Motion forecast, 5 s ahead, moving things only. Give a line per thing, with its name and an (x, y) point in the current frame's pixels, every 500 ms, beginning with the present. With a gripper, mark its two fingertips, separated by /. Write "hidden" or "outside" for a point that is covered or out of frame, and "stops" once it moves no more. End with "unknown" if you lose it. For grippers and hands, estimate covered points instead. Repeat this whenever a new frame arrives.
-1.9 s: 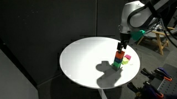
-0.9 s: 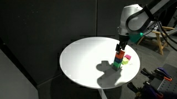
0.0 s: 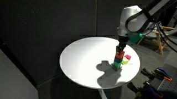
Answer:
orange cube: (120, 55) (119, 53) (119, 52) (121, 50) (123, 49) (124, 50) (125, 52) (125, 53) (126, 53) (127, 52) (128, 52)
gripper: (122, 52)/(119, 55) (121, 52)/(118, 54) (121, 50)/(118, 52) (123, 49)/(120, 51) (125, 47)/(122, 49) (126, 48)/(123, 50) (127, 51)/(124, 53) (127, 52)/(124, 54) (127, 51)/(124, 53) (128, 51)/(126, 53) (130, 51)/(127, 53)

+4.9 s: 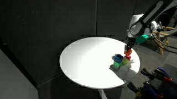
orange cube: (128, 52) (127, 52) (127, 52) (126, 52) (124, 52) (123, 53) (122, 53) (122, 54) (121, 54) (116, 56) (116, 56)
gripper: (130, 51)/(127, 53) (131, 51)/(128, 53) (130, 50)/(127, 52) (128, 51)/(125, 52) (125, 51)/(123, 53) (124, 51)/(121, 53) (124, 52)/(121, 54) (124, 52)/(121, 54) (124, 52)/(121, 54) (125, 51)/(120, 54) (125, 51)/(120, 54)

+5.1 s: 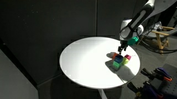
gripper: (125, 51)/(120, 54) (125, 49)/(120, 52) (125, 48)/(120, 51) (125, 47)/(121, 50) (126, 47)/(122, 51) (125, 49)/(121, 54) (124, 50)/(120, 55) (127, 50)/(122, 54) (132, 51)/(127, 54) (136, 51)/(130, 54) (137, 53)/(131, 56)

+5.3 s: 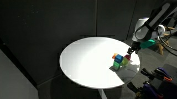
gripper: (136, 54)/(130, 57) (133, 55)/(126, 58) (133, 55)/(126, 57) (134, 54)/(127, 57) (134, 53)/(127, 55) (133, 52)/(126, 55) (132, 53)/(126, 55) (132, 53)/(126, 55) (132, 53)/(126, 55) stops

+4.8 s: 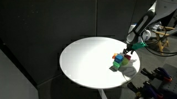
pink cube: (127, 58) (127, 58) (127, 58) (127, 58) (128, 58) (128, 58) (127, 57) (127, 56) (126, 54) stops
gripper: (131, 54)/(125, 56) (131, 54)/(125, 56) (131, 54)/(125, 56) (131, 55)/(125, 57) (130, 56)/(126, 57) (129, 56)/(126, 57) (129, 55)/(126, 57) (129, 54)/(126, 55) (128, 52)/(125, 54) stops

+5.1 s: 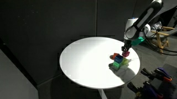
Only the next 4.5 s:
gripper: (127, 52)/(124, 53) (128, 52)/(124, 54) (128, 53)/(124, 55) (127, 53)/(123, 55) (127, 54)/(124, 56) (127, 55)/(124, 57) (128, 54)/(124, 57) (129, 53)/(124, 56) (130, 51)/(125, 54) (131, 50)/(126, 53)

